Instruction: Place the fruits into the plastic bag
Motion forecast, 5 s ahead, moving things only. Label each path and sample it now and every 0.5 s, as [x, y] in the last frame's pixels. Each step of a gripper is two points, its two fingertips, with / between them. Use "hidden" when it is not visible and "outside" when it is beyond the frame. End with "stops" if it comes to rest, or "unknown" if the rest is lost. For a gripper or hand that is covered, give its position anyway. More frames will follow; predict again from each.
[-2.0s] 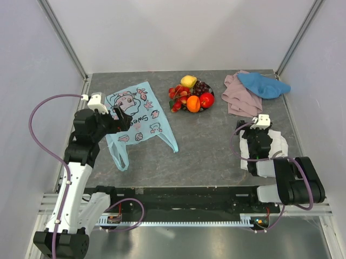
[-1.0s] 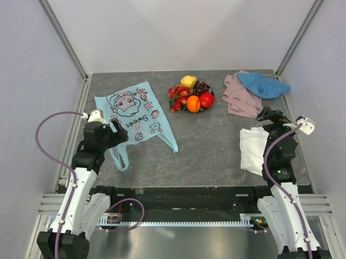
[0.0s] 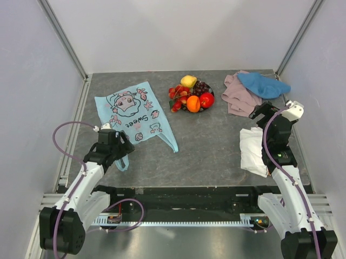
light blue printed plastic bag: [135, 118] [136, 117] [146, 113] [142, 117] [143, 123] [146, 129] [150, 134] [155, 135] [161, 123] [163, 111] [181, 111]
robot's left gripper: [120, 154]/[133, 146] [134, 148]/[134, 148] [147, 124]/[147, 124] [142, 122]/[142, 122] [139, 127]/[139, 127] [139, 127]/[139, 127] [130, 114]/[136, 116] [110, 105]/[129, 114] [109, 126]/[128, 131] [116, 132]/[133, 134] [136, 134]/[147, 137]
robot's right gripper: [257, 106]/[274, 116] [254, 106]/[271, 115] [220, 111]/[234, 110] [163, 139]/[175, 126] [151, 130]/[162, 117] [155, 125]/[156, 124] [160, 120]/[160, 120] [156, 103]/[156, 103] [157, 95]/[157, 95] [183, 74]/[183, 74] [186, 78]/[186, 78]

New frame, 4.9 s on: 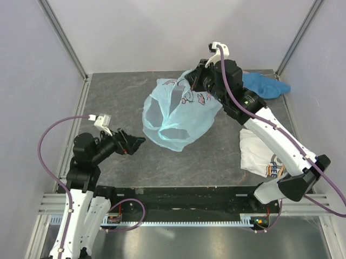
light blue printed plastic bag: [180, 112] [183, 110] [178, 110] [180, 110] [181, 114] [188, 128] [189, 134] [188, 136] [189, 136] [191, 138] [189, 135]
robot's left gripper: [132, 135]/[144, 138] [142, 139]/[151, 142] [154, 144]/[161, 147] [156, 133]/[161, 134] [160, 127]/[160, 127] [164, 142]/[164, 142] [149, 136]/[157, 144] [148, 122]/[158, 136] [165, 125]/[170, 139] [172, 131]/[172, 131] [178, 117]/[178, 117]
robot's right gripper: [186, 75]/[186, 75] [187, 78]/[187, 78] [187, 77]/[187, 77] [190, 80]/[190, 80] [202, 87]/[202, 87] [210, 96]/[210, 96] [203, 105]/[203, 105] [201, 106]/[201, 106] [201, 107]/[201, 107] [195, 107]/[204, 106] [206, 99]/[220, 94]

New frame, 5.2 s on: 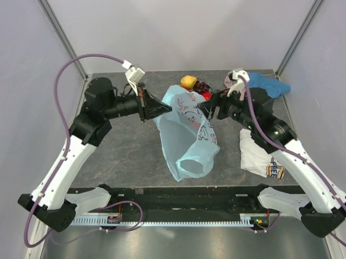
light blue printed plastic bag: [188, 133] [165, 124] [145, 120] [146, 119] [136, 125] [135, 132] [140, 135] [144, 130] [145, 126] stops
robot's left gripper: [172, 108]/[172, 108] [137, 89]/[137, 89] [143, 97]/[143, 97] [142, 102]/[142, 102] [138, 104]/[138, 104] stops
robot's right gripper: [198, 104]/[212, 100] [182, 111]/[194, 106] [168, 115]/[180, 111] [168, 113]/[182, 108] [182, 95]/[199, 90] [188, 99]/[204, 99] [188, 99]/[201, 101] [187, 99]/[200, 102] [188, 99]/[200, 103] [188, 98]/[199, 101] [190, 98]/[197, 101]

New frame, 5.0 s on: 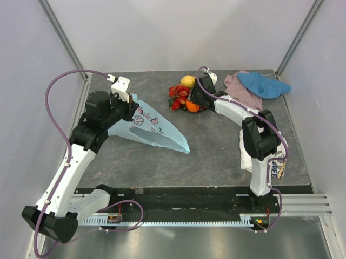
light blue printed plastic bag: [145, 127] [145, 127] [145, 127] [146, 127] [146, 127] [146, 125] [145, 118] [142, 114] [140, 117] [143, 120] [144, 122]
orange: [193, 104] [192, 104] [193, 102] [188, 104] [153, 129] [154, 140] [163, 124] [158, 119] [153, 123] [151, 126] [149, 127]
robot's left gripper: [138, 104]/[138, 104] [138, 104]/[138, 104] [138, 104]/[138, 104] [139, 104]/[139, 104] [140, 104]/[140, 104] [140, 104]/[140, 104] [145, 106]/[145, 106] [159, 116]/[159, 116] [162, 118]/[162, 118] stops
robot's right gripper: [190, 98]/[197, 101] [190, 98]/[196, 101] [190, 96]/[197, 98] [193, 94]/[199, 96] [155, 128]/[158, 123] [152, 141]/[155, 137] [158, 125]/[165, 122] [153, 110]/[159, 108] [147, 122]/[153, 121] stops

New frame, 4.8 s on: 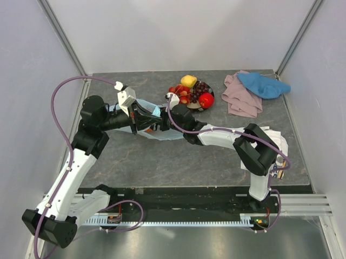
light blue printed plastic bag: [143, 120] [144, 124] [145, 128] stops
round red fruit: [206, 100] [206, 100] [206, 100] [206, 100] [206, 100] [206, 100] [206, 100] [206, 100] [207, 103] [190, 107] [166, 130]
robot's left gripper: [162, 118]/[162, 118] [157, 111]/[157, 111] [150, 107]/[150, 107] stops
robot's right gripper: [145, 124]/[155, 122] [151, 130]/[160, 127] [163, 121]/[173, 116] [198, 106]/[212, 108] [202, 98]/[216, 103] [201, 99]/[215, 105] [201, 97]/[214, 103] [201, 96]/[213, 102] [203, 99]/[214, 105] [195, 100]/[205, 102] [162, 130]/[168, 121]

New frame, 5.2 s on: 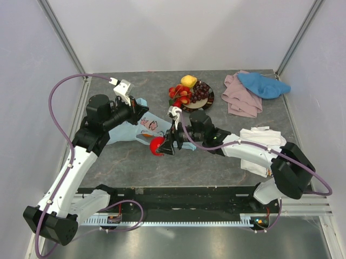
light blue printed plastic bag: [145, 129] [143, 127] [139, 123] [138, 119] [134, 118] [136, 119] [140, 122] [139, 123] [137, 128] stops
round red fruit: [158, 146] [163, 140] [162, 126] [154, 126] [152, 123] hidden hidden hidden hidden hidden hidden
robot's left gripper: [148, 108]/[148, 108] [148, 108]/[148, 108] [150, 109]/[150, 109] [152, 110]/[152, 110] [157, 112]/[157, 112] [157, 113]/[157, 113] [157, 112]/[157, 112] [155, 111]/[155, 111] [147, 105]/[147, 105] stops
robot's right gripper: [157, 150]/[162, 140] [159, 142]/[169, 134] [156, 127]/[167, 122] [144, 129]/[154, 125] [139, 121]/[150, 119] [130, 129]/[140, 126] [129, 130]/[141, 127] [133, 132]/[145, 129] [152, 132]/[165, 126] [186, 134]/[204, 128] [195, 134]/[205, 131]

